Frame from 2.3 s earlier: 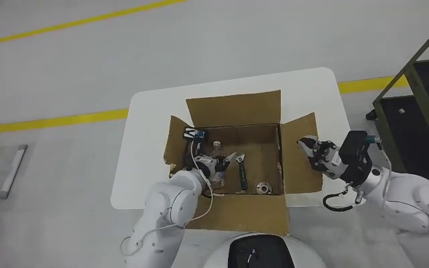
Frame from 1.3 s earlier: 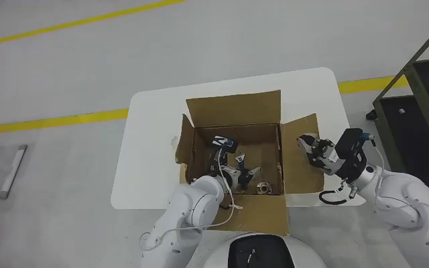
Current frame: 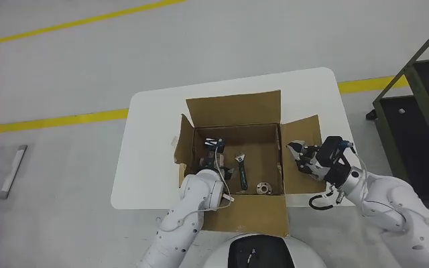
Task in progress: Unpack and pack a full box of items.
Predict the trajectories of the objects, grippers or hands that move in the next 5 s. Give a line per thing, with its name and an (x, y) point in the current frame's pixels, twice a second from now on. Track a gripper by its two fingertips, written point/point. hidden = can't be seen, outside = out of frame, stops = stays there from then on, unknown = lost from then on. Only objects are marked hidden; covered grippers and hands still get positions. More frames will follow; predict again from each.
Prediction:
open cardboard box: (241, 162) (241, 162) (241, 162) (242, 162) (241, 162) (242, 161) (248, 157) (254, 153) (256, 152) stops
clear plastic bottle: (217, 166) (217, 166) (218, 165) (218, 160) (208, 150) (188, 145) (179, 143) (173, 141) (151, 147) (149, 162) (157, 167)
green-handled adjustable wrench: (242, 171) (242, 171) (242, 171) (242, 171) (242, 171) (243, 171) (249, 167) (254, 162) stops
round metal flange: (264, 189) (264, 189) (264, 189) (264, 189) (263, 189) (265, 188) (272, 184) (278, 179) stops
robot's left gripper: (200, 163)/(235, 171) (203, 164)/(237, 174) (206, 166)/(235, 173) (211, 161)/(229, 164) (201, 155)/(221, 157) (179, 149)/(200, 148) (167, 151)/(188, 150) (167, 143)/(188, 141) (134, 151)/(156, 147) (146, 171)/(166, 168) (146, 171)/(166, 168)
robot's right gripper: (286, 145)/(286, 145) (285, 145)/(286, 145) (294, 138)/(296, 136) (312, 152)/(338, 132) (303, 150)/(308, 147) (308, 145)/(308, 145) (318, 137)/(319, 137) (323, 131)/(323, 131) (320, 132)/(327, 129) (334, 126)/(366, 105) (320, 127)/(341, 109)

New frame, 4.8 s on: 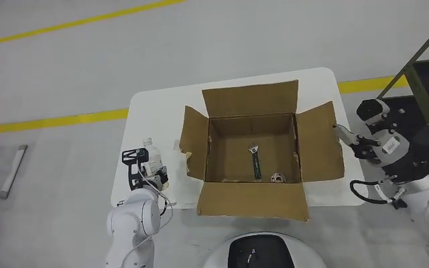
clear plastic bottle: (154, 165) (160, 172) (168, 176) (170, 179) stops
robot's left gripper: (146, 171)/(166, 168) (149, 177)/(168, 178) (154, 182)/(172, 185) (149, 179)/(180, 184) (137, 176)/(176, 177) (129, 168)/(170, 168) stops
robot's right gripper: (332, 130)/(368, 101) (315, 119)/(316, 119) (318, 120)/(318, 120) (313, 125)/(313, 125) (304, 122)/(305, 122) (285, 128)/(285, 128) (270, 127)/(270, 127) (259, 135)/(259, 135) (260, 143)/(260, 143) (256, 149)/(256, 149) (257, 150)/(257, 150)

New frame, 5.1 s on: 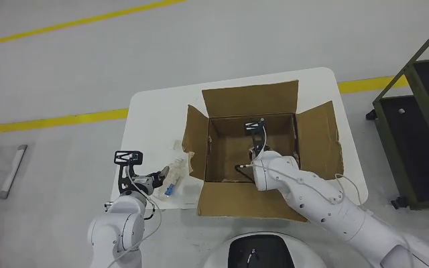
green-handled adjustable wrench: hidden hidden hidden hidden hidden (251, 154) (250, 151) (247, 152) (257, 141) stops
robot's right gripper: (259, 150)/(259, 150) (248, 157)/(266, 154) (249, 160)/(265, 158) (250, 162)/(264, 160) (255, 161)/(256, 161) (251, 152)/(252, 152) (249, 151)/(250, 151) (246, 152)/(247, 152) (267, 129)/(267, 129) (271, 143)/(271, 143) (252, 145)/(265, 142)

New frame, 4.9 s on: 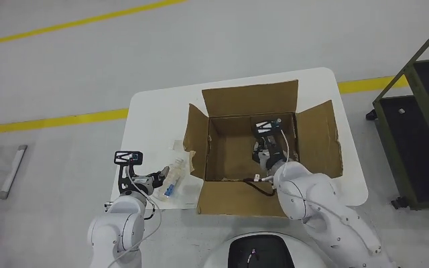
green-handled adjustable wrench: (257, 141) (257, 141) (257, 141) (257, 141) (257, 141) (257, 141) (255, 136) (283, 129) (303, 125) (348, 121) (372, 157)
robot's right gripper: (256, 144)/(258, 143) (243, 149)/(283, 141) (243, 144)/(282, 138) (238, 144)/(272, 138) (239, 144)/(269, 141) (246, 141)/(256, 140) (250, 138)/(250, 138) (276, 126)/(277, 125) (288, 124)/(288, 124) (352, 107)/(352, 107) (366, 153)/(366, 153)

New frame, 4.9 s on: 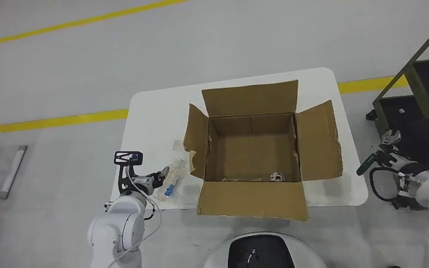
green-handled adjustable wrench: (379, 151) (341, 177) hidden (329, 178) (329, 178) (329, 178) (329, 178) (327, 178) (325, 178) stops
robot's right gripper: (374, 147)/(375, 147) (325, 169)/(326, 170) (323, 169)/(323, 170) (312, 164)/(343, 170) (321, 147)/(355, 161) (358, 152)/(358, 152) (349, 159)/(350, 159) (339, 162)/(339, 162) (330, 161)/(331, 161) (358, 137)/(358, 137) (340, 113)/(340, 113)

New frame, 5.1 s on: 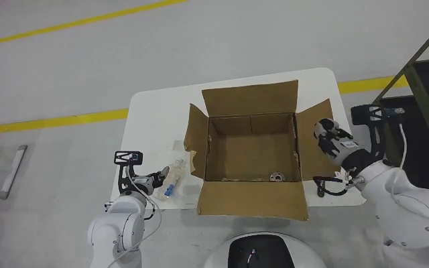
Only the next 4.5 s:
robot's right gripper: (316, 125)/(316, 125) (289, 138)/(289, 137) (281, 130)/(281, 129) (270, 127)/(270, 127) (265, 136)/(266, 135) (263, 160)/(263, 160) (271, 159)/(272, 158) (255, 169)/(286, 150) (254, 175)/(284, 152) (249, 170)/(279, 145)

